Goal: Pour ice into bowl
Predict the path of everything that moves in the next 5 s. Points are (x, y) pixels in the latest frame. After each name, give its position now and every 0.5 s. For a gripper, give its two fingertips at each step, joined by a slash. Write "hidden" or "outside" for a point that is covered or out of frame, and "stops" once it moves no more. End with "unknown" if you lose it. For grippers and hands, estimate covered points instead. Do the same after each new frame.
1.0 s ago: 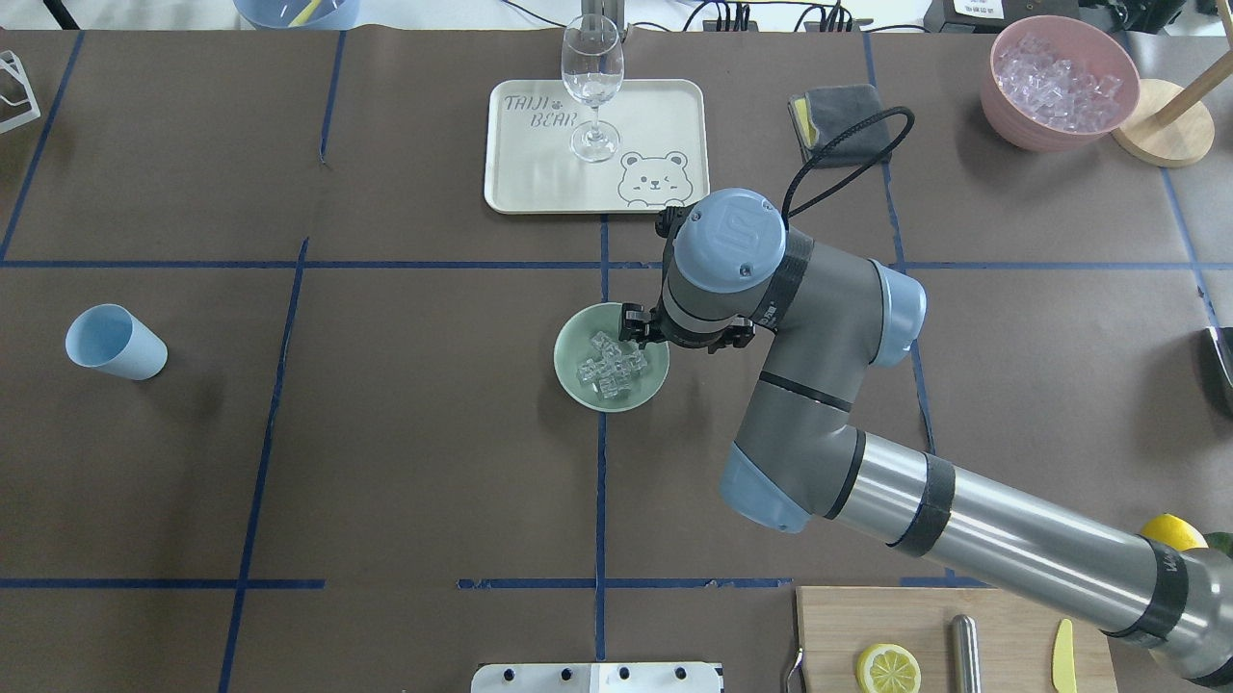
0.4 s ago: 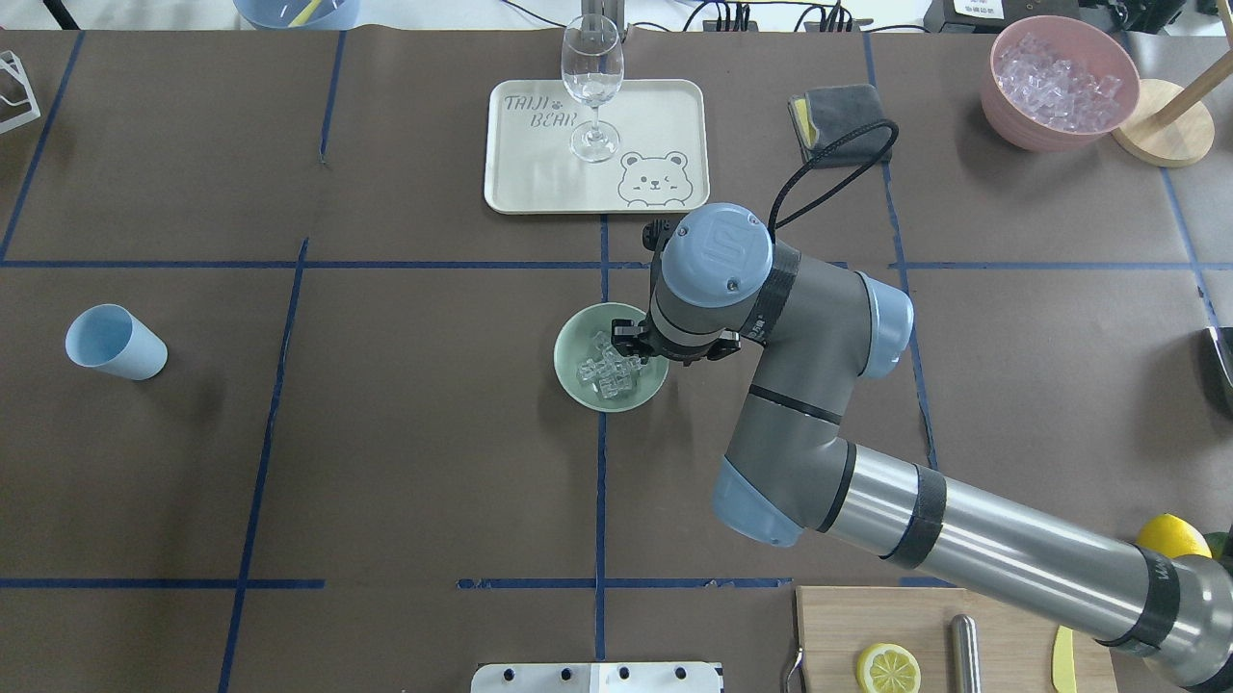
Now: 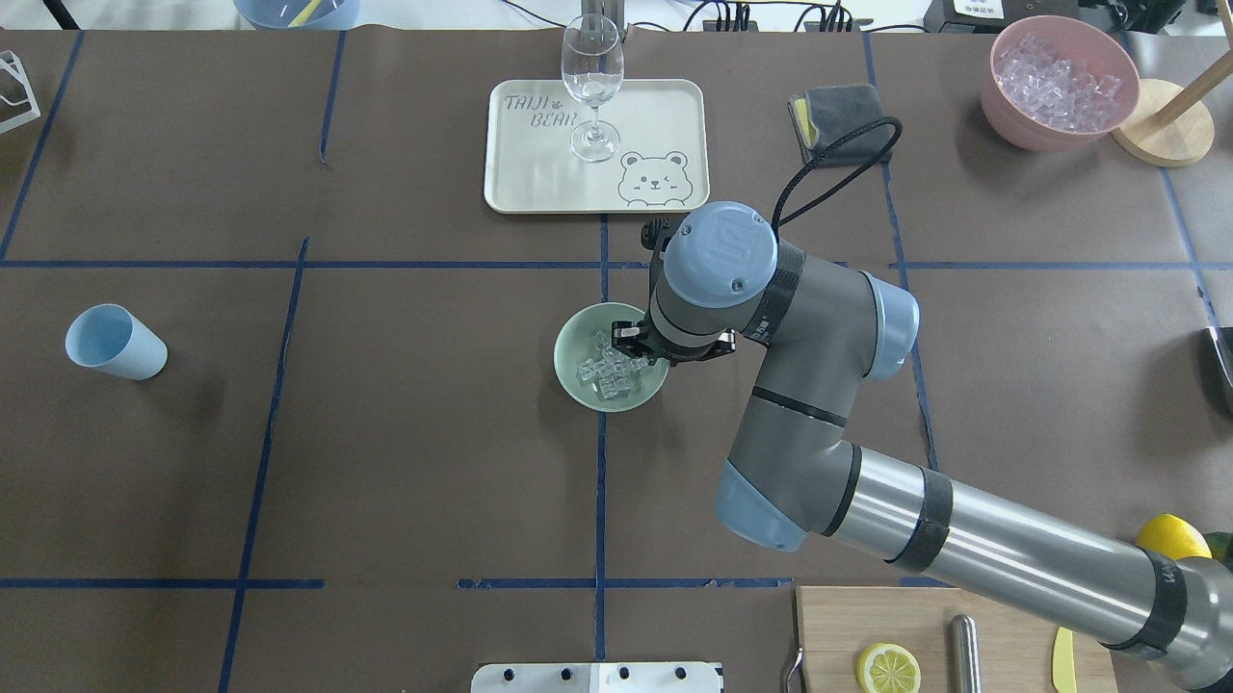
green bowl with ice: (611, 356) (609, 356) (646, 327) (715, 295) (866, 312) (963, 352) (981, 364) stops
robot's right gripper: (650, 358)/(671, 358) (660, 358)/(663, 358) (667, 347)/(670, 347) (766, 296)/(770, 296) (928, 302)/(931, 302) (1016, 349)/(1019, 349) (1026, 359)/(1029, 358) (1019, 356)/(1030, 354) (1058, 316)/(1110, 310) (1227, 280)/outside outside

